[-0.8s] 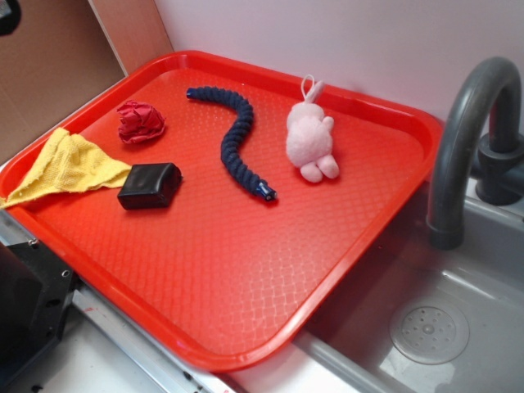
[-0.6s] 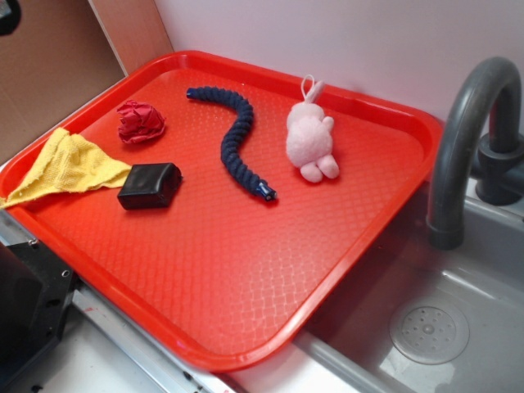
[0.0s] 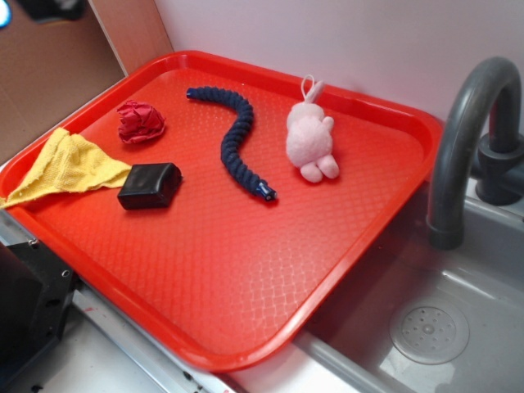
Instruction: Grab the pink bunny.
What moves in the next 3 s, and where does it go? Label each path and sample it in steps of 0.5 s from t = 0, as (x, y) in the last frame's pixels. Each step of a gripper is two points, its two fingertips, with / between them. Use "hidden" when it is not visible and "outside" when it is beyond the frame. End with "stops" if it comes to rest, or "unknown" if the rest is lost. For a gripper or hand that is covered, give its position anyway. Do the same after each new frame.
pink plush bunny: (310, 138) (310, 138) (310, 138) (309, 136) (305, 129) (301, 122) (296, 115)
robot's right gripper: (1, 27)/(60, 20) (119, 62)/(186, 35) (202, 100)/(269, 76) (265, 125)/(331, 100) (289, 148)/(353, 129) (287, 139)/(344, 123) (278, 131)/(317, 121)

